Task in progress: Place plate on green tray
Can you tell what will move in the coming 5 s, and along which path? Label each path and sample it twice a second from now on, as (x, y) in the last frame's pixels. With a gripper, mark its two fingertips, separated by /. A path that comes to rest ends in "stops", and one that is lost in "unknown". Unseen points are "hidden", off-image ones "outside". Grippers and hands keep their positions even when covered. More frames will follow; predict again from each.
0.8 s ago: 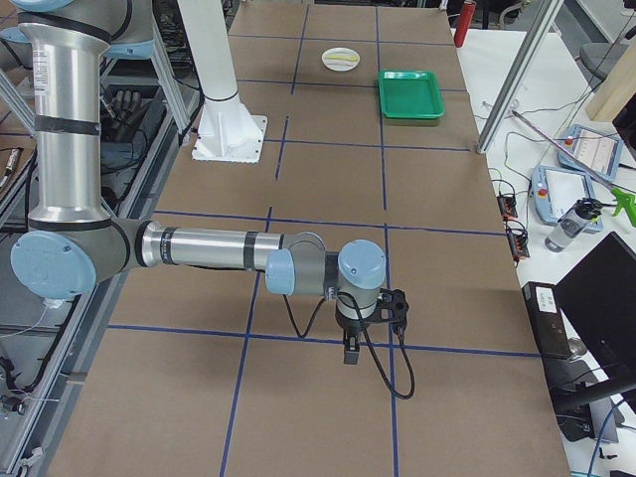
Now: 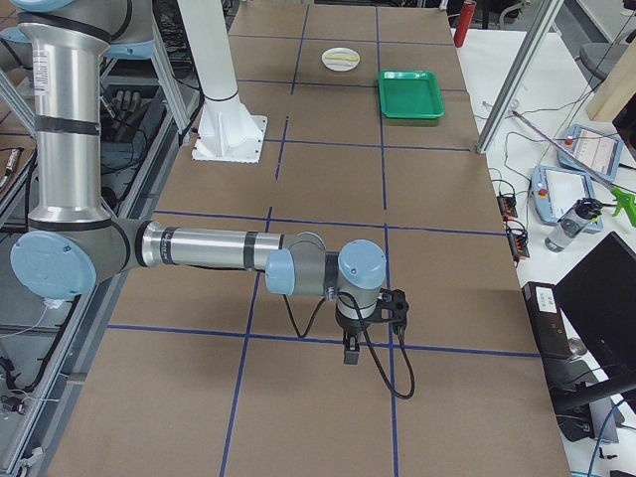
white plate with yellow utensil: (341, 59) (341, 59) (341, 59) (341, 59) (341, 59) (344, 57) (347, 55) (351, 54) (374, 67) (397, 81) (406, 90)
left gripper: outside outside outside (344, 47)/(344, 44) (342, 51)/(342, 48) (345, 49)/(345, 47) (349, 47)/(349, 44) (353, 44)/(353, 42) (375, 56)/(375, 54) (398, 69)/(398, 67) (405, 77)/(405, 75)

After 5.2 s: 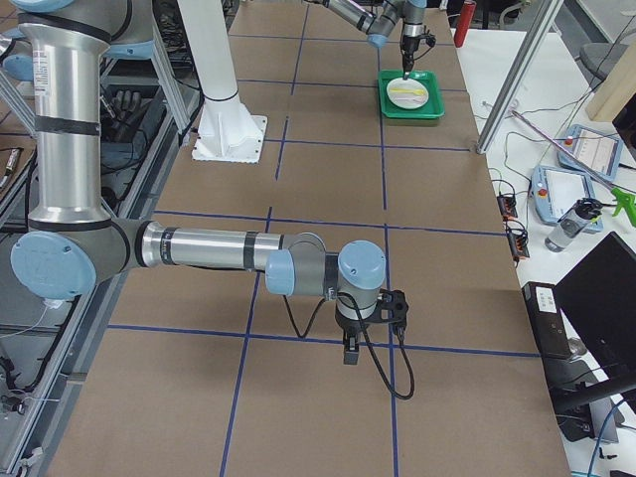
left gripper: (405, 80)/(405, 78) (407, 75)/(407, 72) (403, 62)/(403, 59) (390, 29)/(390, 26) outside outside outside outside outside outside outside

